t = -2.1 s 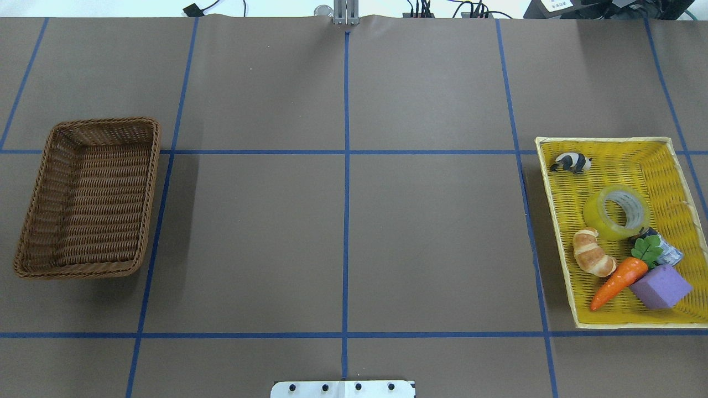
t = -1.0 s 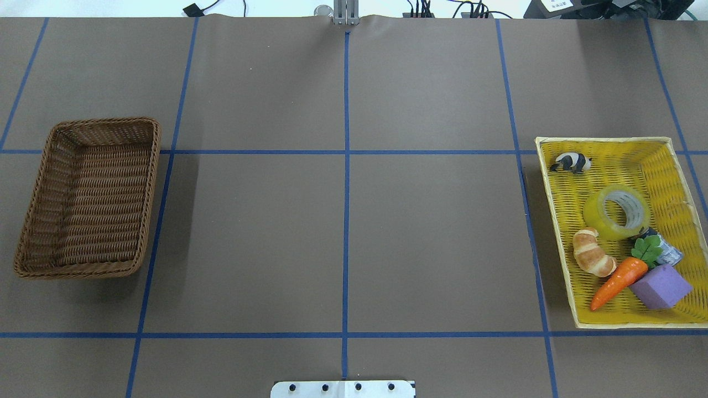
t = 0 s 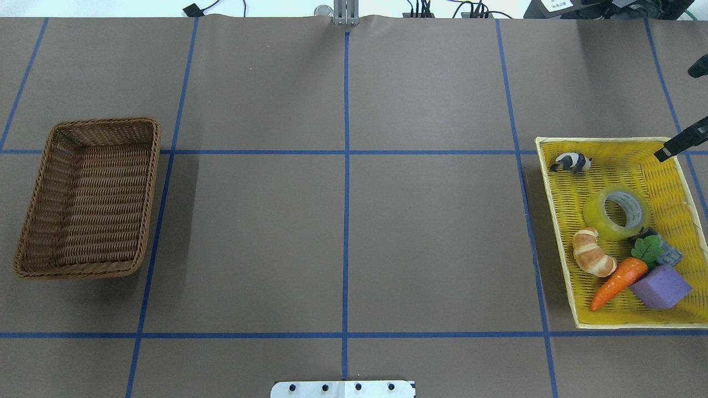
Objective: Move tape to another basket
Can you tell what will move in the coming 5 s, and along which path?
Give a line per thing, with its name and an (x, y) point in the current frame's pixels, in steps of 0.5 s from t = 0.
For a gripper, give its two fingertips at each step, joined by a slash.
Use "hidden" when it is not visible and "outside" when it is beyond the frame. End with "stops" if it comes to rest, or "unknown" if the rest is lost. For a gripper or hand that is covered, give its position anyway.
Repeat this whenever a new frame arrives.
yellow tape roll: (616, 212) (616, 212) (616, 212) (613, 207) (606, 189) (595, 164) (530, 116) (449, 102) (392, 108) (340, 133) (300, 174)
robot's left gripper: outside outside outside outside outside outside outside outside/(20, 48) (91, 89)/(107, 59) (169, 113)/(176, 69) (223, 129)/(224, 76)
robot's right gripper: (658, 157)/(688, 142) (634, 183)/(661, 167) (622, 199)/(647, 182) (620, 204)/(637, 193) (618, 190)/(624, 186) (606, 161)/(612, 157) (541, 116)/(548, 115) (459, 107)/(467, 109) (404, 118)/(410, 123) (354, 146)/(361, 152) (308, 193)/(315, 198)

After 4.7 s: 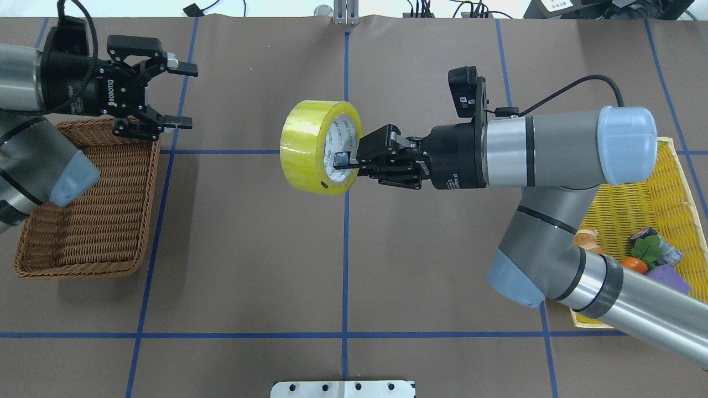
yellow tape roll: (321, 147) (289, 189) (284, 197) (284, 199) (283, 202) (281, 205) (278, 209) (270, 202) (246, 160) (173, 102) (132, 101)
robot's left gripper: (197, 122)/(201, 75) (229, 131)/(230, 73) (244, 157)/(246, 95) (262, 189)/(267, 129) (283, 199)/(286, 140) (292, 188)/(294, 158) (292, 185)/(293, 170) (287, 188)/(289, 174) (261, 137)/(264, 125) (192, 75)/(198, 67) (118, 80)/(125, 76)
robot's right gripper: (335, 163)/(341, 169) (301, 204)/(308, 209) (297, 213)/(304, 218) (297, 213)/(304, 218) (298, 213)/(305, 218) (301, 214)/(308, 219) (297, 210)/(318, 226) (320, 209)/(346, 228) (419, 134)/(443, 150) (522, 57)/(551, 67) (586, 26)/(627, 28)

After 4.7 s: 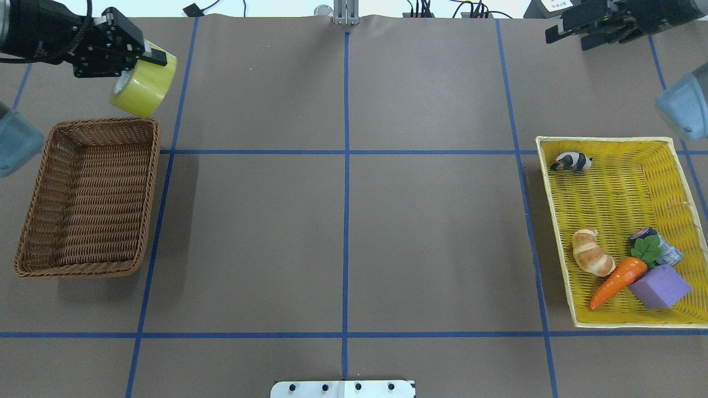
yellow tape roll: (144, 82) (126, 112) (108, 142) (94, 171) (107, 184) stops
robot's left gripper: (159, 70)/(165, 63) (107, 95)/(115, 93) (107, 140)/(117, 140) (121, 171)/(131, 171) (97, 176)/(133, 178) (37, 150)/(82, 157) outside outside outside outside outside
robot's right gripper: (548, 38)/(582, 44) (601, 33)/(646, 32) (634, 61)/(683, 55) (651, 72)/(703, 67) (657, 80)/outside (685, 99)/outside outside outside outside outside outside

